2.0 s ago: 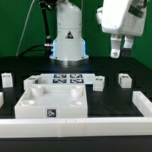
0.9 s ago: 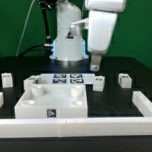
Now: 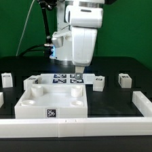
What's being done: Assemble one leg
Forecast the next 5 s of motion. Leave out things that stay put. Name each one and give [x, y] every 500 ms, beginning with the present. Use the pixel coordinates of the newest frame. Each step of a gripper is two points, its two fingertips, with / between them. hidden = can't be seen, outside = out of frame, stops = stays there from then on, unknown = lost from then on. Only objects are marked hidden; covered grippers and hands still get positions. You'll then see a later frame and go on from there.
white square tabletop: [53, 102] [53, 102] [53, 102] [52, 102] [55, 104] [57, 105] [60, 105] [79, 106] [100, 108] [109, 108] [111, 108]
gripper: [78, 78]/[77, 70] [65, 86]/[65, 77] [64, 92]/[63, 83] [64, 98]/[64, 88] [64, 94]/[64, 91] [64, 93]/[64, 92] [69, 93]/[69, 92] [87, 94]/[87, 93] [98, 96]/[97, 95] [110, 96]/[110, 95] [111, 97]/[109, 93]

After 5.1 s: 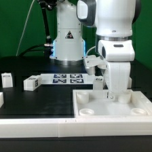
gripper: [111, 98]/[108, 92] [112, 100]/[107, 90] [116, 81]/[112, 73] [115, 74]/[115, 67] [112, 74]/[125, 69] [117, 74]/[137, 71] [117, 73]/[138, 72] [116, 71]/[136, 70] [116, 72]/[135, 71] [116, 78]/[135, 77] [114, 79]/[133, 79]

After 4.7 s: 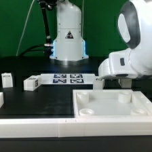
white table leg with tags: [125, 81] [125, 81] [125, 81] [126, 74] [128, 66] [131, 63] [133, 58] [130, 59] [128, 63] [128, 65] [131, 72]
gripper: [115, 79]/[134, 79] [115, 79]/[133, 79] [120, 79]/[128, 79] [120, 76]/[128, 76] [122, 60]/[131, 60] [125, 63]/[134, 63] [127, 56]/[137, 55] [125, 60]/[135, 58] [120, 65]/[131, 63] [120, 65]/[131, 64] [123, 73]/[135, 70]

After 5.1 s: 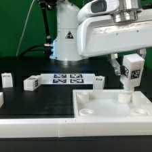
white table leg with tags: [132, 73] [137, 81] [141, 86] [142, 92] [141, 96] [139, 98] stops
gripper: [124, 75]/[136, 72] [127, 80]/[140, 78] [133, 85]/[145, 83] [134, 91]/[146, 89] [132, 97]/[144, 95] [132, 98]/[145, 95] [125, 99]/[151, 94] [124, 97]/[151, 92] [124, 91]/[151, 86] [124, 92]/outside [133, 91]/[145, 87]

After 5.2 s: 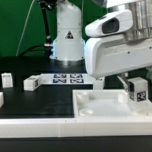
gripper: [133, 90]/[145, 87] [131, 90]/[145, 89] [130, 89]/[142, 91] [131, 88]/[140, 91] [128, 87]/[150, 92] [123, 91]/outside [124, 93]/outside [132, 92]/[145, 90] [133, 91]/[148, 91] [137, 90]/[147, 93] [140, 89]/[146, 94]

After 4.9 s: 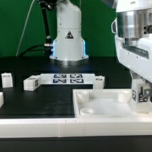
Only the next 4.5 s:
gripper: [140, 89]/[145, 94] [136, 87]/[151, 96] [131, 87]/outside [128, 91]/outside [130, 93]/outside [135, 92]/[149, 92] [135, 92]/[149, 94] [140, 91]/[150, 94] [141, 91]/[149, 95] [131, 89]/outside

